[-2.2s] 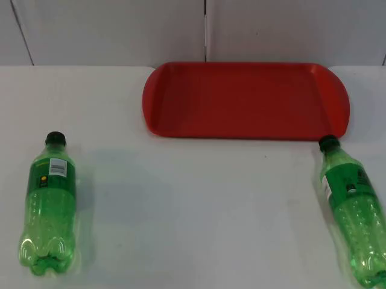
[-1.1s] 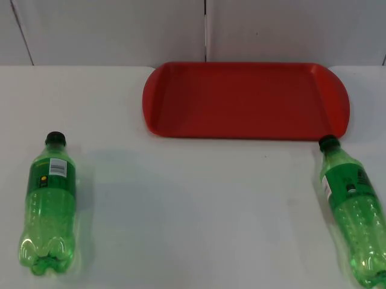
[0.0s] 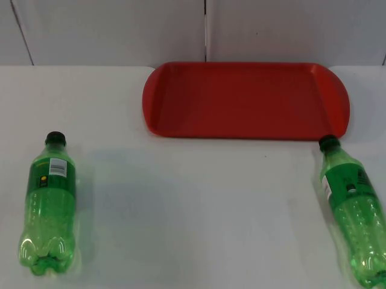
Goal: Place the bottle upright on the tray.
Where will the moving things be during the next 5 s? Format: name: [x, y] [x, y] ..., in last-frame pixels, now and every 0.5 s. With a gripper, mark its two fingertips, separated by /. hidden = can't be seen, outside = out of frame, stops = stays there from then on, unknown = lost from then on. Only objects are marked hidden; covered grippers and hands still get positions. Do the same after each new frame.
green plastic bottle: [50, 206] [50, 206] [50, 206] [50, 206] [50, 206] [50, 206] [50, 206] [50, 206] [49, 198] [44, 158] [39, 117]
left gripper: outside outside outside [76, 134]/[2, 151] [89, 167]/[14, 185] [94, 183]/[25, 198] [90, 186]/[24, 199] [86, 189]/[23, 199] [82, 183]/[21, 191] [75, 143]/[16, 149] [69, 103]/[11, 107]

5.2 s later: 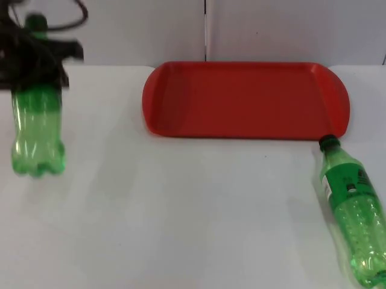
green plastic bottle: [37, 101] [69, 9] [152, 5] [170, 15] [187, 24] [204, 36] [223, 55] [223, 57] stops
left gripper: [66, 87]/[9, 90] outside outside outside [207, 0]/[172, 0] [226, 11]/[191, 8] [248, 36]/[211, 30] [247, 39]/[210, 33] [256, 43]/[204, 29] stops

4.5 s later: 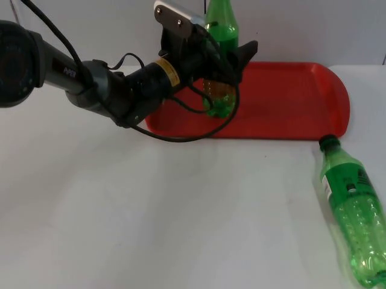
left gripper: [257, 42]/[203, 28] [258, 43]/[206, 28] [258, 47]/[208, 29] [247, 56]/[205, 34] [218, 61]/[178, 39] [179, 40]/[138, 24] [160, 11]/[118, 0] outside outside outside outside

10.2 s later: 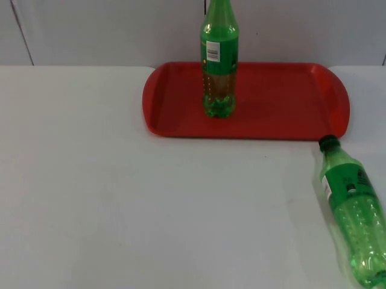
right gripper: outside outside outside outside outside outside outside [342, 172]/[385, 173] [322, 168]/[385, 170] [310, 175]/[385, 177] [310, 193]/[385, 196]

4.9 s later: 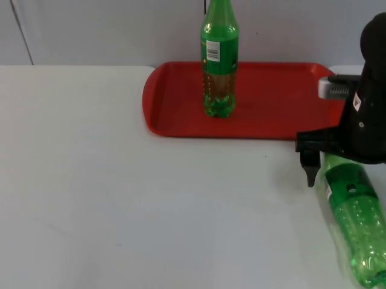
green plastic bottle: [356, 214] [355, 214] [354, 204] [354, 180] [356, 135] [369, 28] [385, 2] hidden [351, 11] [328, 19] [315, 34]
right gripper: [311, 187]/[385, 189] [312, 205]/[382, 206] [318, 196]/[377, 192] [320, 174]/[378, 168] [323, 128]/[380, 121] [328, 17]/[385, 10] outside outside outside [299, 3]/[335, 0] [295, 16]/[331, 11]

